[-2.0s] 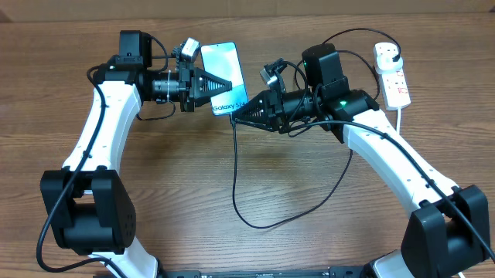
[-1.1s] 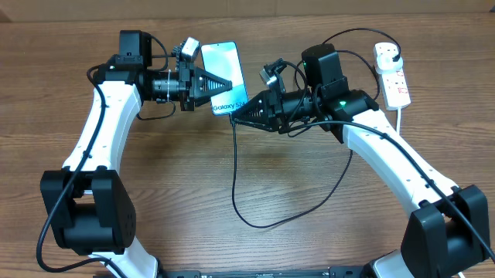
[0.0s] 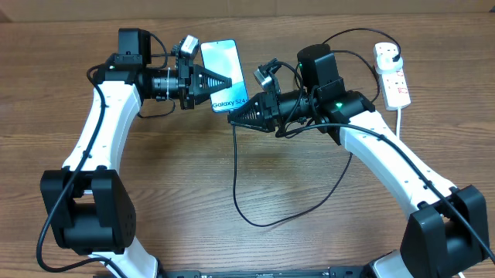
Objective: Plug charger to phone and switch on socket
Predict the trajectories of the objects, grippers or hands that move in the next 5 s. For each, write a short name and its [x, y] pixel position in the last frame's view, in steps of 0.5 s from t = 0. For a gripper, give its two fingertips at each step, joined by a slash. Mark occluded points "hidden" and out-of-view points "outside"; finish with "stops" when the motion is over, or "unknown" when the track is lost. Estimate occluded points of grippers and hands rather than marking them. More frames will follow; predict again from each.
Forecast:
Galaxy smartphone: [224, 76] [222, 77] [221, 78] [221, 78] [219, 80] [217, 86] [240, 103] [248, 108] [250, 111] stops
black charger cable: [316, 127] [315, 127] [315, 127] [315, 128] [315, 129] [314, 131] [318, 137] stops
robot's left gripper: [230, 84]/[230, 84] [229, 85]/[229, 85] [227, 86]/[227, 86] [227, 86]/[227, 86] [228, 88]/[228, 88] [220, 95]/[220, 95] [244, 116]/[244, 115] [252, 114]/[252, 114] [253, 118]/[254, 118] [245, 121]/[255, 115] [226, 123]/[245, 115]
robot's right gripper: [231, 121]/[231, 121] [230, 120]/[230, 120] [229, 120]/[229, 120] [229, 120]/[229, 120] [225, 110]/[237, 122] [253, 113]/[273, 129] [272, 115]/[293, 129] [273, 115]/[295, 129] [273, 117]/[296, 131] stops

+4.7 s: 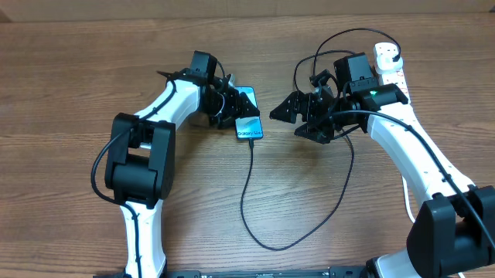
robot's left gripper: [241, 123]/[256, 114] [215, 124]/[235, 117] [193, 79]/[217, 72] [149, 72]/[195, 61] [151, 78]/[196, 67] stops
robot's right gripper: [274, 117]/[296, 132] [277, 120]/[301, 134] [299, 120]/[331, 131] [377, 59]/[415, 78] [430, 40]/[469, 58] [421, 66]/[456, 81] [407, 75]/[439, 89] [404, 72]/[436, 87] stops

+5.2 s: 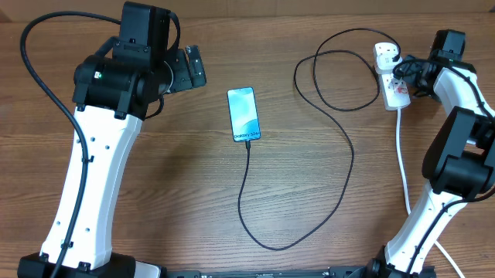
robot's right gripper: [401, 73]/[432, 89] [401, 73]/[431, 89] [401, 73]/[431, 89] [401, 73]/[431, 89] [400, 73]/[431, 89] [399, 74]/[429, 89] [395, 74]/[424, 90] [397, 63]/[427, 81] [421, 59]/[456, 85] [425, 94]/[464, 122] [402, 143]/[440, 168]

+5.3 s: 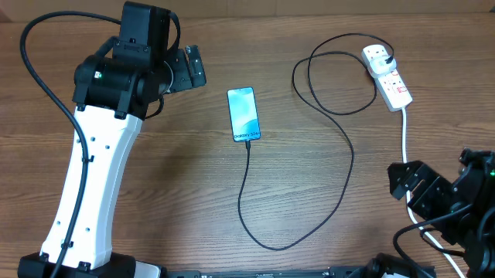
robot's right gripper: [392, 171]/[429, 197] [391, 173]/[428, 199] [389, 171]/[430, 193] [377, 162]/[423, 163] [355, 158]/[398, 148] [349, 158]/[389, 149] [349, 155]/[391, 146] [353, 156]/[395, 153] stops

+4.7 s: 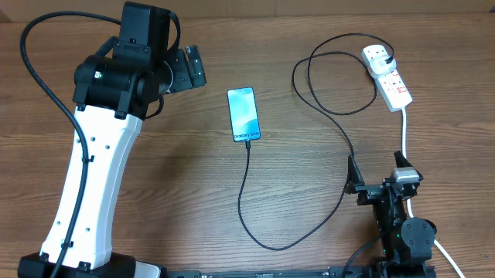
robot's left gripper: [150, 78]/[195, 67] [150, 78]/[195, 67] [149, 85]/[194, 75] [139, 109]/[186, 98] [135, 143]/[179, 132] [138, 168]/[179, 158] [133, 181]/[173, 174] [138, 171]/[177, 167] [139, 169]/[178, 166] [143, 157]/[181, 157] [138, 164]/[177, 162]

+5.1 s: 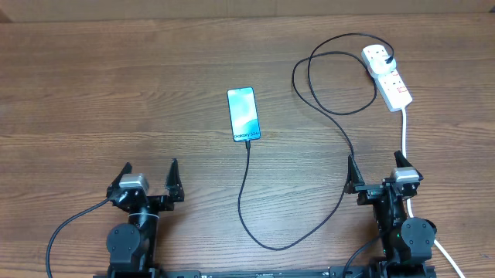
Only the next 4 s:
robot's left gripper: [133, 164]/[173, 162] [120, 165]/[163, 162] stops

